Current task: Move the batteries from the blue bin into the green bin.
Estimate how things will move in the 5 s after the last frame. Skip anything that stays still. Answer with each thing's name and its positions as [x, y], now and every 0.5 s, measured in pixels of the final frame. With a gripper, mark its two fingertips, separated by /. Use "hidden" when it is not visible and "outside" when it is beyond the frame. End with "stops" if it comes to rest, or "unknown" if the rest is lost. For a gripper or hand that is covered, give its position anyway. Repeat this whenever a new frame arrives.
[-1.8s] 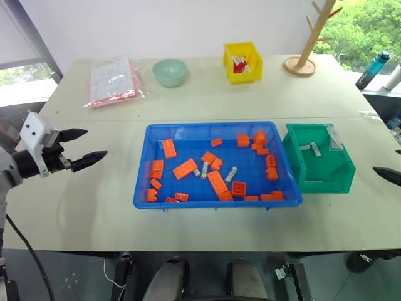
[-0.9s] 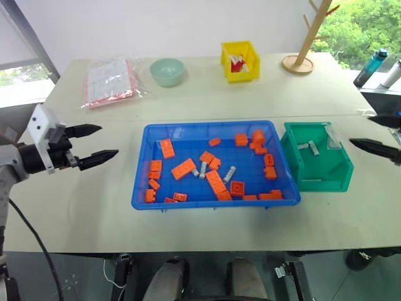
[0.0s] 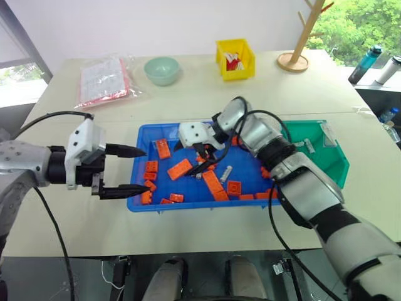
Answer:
grey battery: [189, 169] [184, 169] [185, 169] [185, 169] [184, 169] [184, 169] [185, 169] [184, 170] [182, 171] [220, 138] [287, 133]
grey battery: [199, 171] [195, 171] [195, 171] [195, 171] [194, 171] [195, 171] [195, 171] [195, 171] hidden [207, 167] [206, 167]
long orange brick: [180, 169] [175, 170] [174, 170] [172, 171] [171, 171] [158, 163] [152, 155] [154, 153] [154, 153] [159, 151] [161, 151]
left gripper: [147, 154]/[150, 189] [141, 150]/[149, 183] [140, 149]/[149, 181] [139, 149]/[150, 179] [141, 149]/[151, 180] [142, 148]/[152, 179] [144, 150]/[156, 180] [148, 151]/[158, 180] [151, 149]/[160, 178] [152, 148]/[161, 177] [154, 147]/[162, 175]
right gripper: [174, 150]/[185, 175] [172, 157]/[182, 182] [169, 157]/[177, 177] [167, 157]/[172, 172] [169, 159]/[176, 176] [159, 154]/[163, 169] [169, 138]/[166, 157] [187, 144]/[179, 163] [185, 161]/[181, 171] [223, 135]/[219, 142] [290, 133]/[284, 138]

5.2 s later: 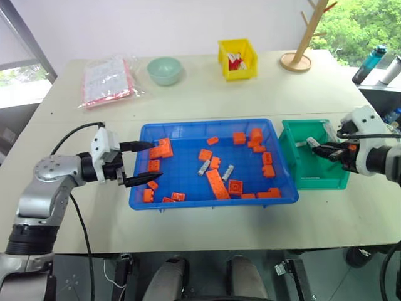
grey battery: [315, 145] [296, 156] hidden hidden hidden [299, 156] stops
grey battery: [204, 167] [201, 167] [203, 167] [204, 167] [203, 167] [202, 167] [202, 167] [201, 167] [210, 166] [256, 157] [302, 148]
grey battery: [227, 174] [224, 173] hidden hidden hidden hidden hidden hidden hidden hidden [249, 176]
small orange brick: [215, 163] [212, 163] [214, 163] [215, 163] hidden hidden hidden hidden hidden hidden [226, 167]
left gripper: [155, 145]/[163, 173] [155, 145]/[164, 173] [153, 144]/[163, 173] [153, 142]/[163, 171] [154, 140]/[164, 169] [155, 139]/[164, 168] [154, 138]/[164, 168] [154, 138]/[163, 167] [154, 137]/[163, 166] [155, 135]/[164, 164] [157, 133]/[166, 162]
right gripper: [318, 145]/[312, 150] [277, 122]/[263, 135] [227, 142]/[214, 161] [207, 154]/[194, 174] [205, 157]/[194, 175] [204, 159]/[192, 176] [205, 159]/[192, 176] [206, 160]/[192, 176] [214, 160]/[202, 174] [259, 151]/[250, 160] [304, 142]/[297, 145]

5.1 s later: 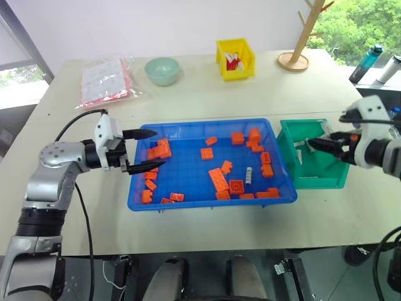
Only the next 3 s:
grey battery: [311, 146] [314, 164] [315, 171] [313, 170] [313, 170] [314, 171] [321, 174]
grey battery: [249, 176] [250, 176] [249, 175] [246, 175] [244, 174] [248, 161] [297, 119]
left gripper: [157, 133]/[166, 162] [166, 133]/[173, 163] [170, 133]/[176, 164] [168, 132]/[175, 163] [167, 130]/[175, 161] [167, 128]/[175, 159] [164, 132]/[172, 162]
right gripper: [313, 140]/[307, 142] [284, 146]/[276, 165] [249, 149]/[255, 177] [238, 153]/[258, 175] [234, 163]/[254, 179] [246, 158]/[250, 164] [299, 117]/[293, 125]

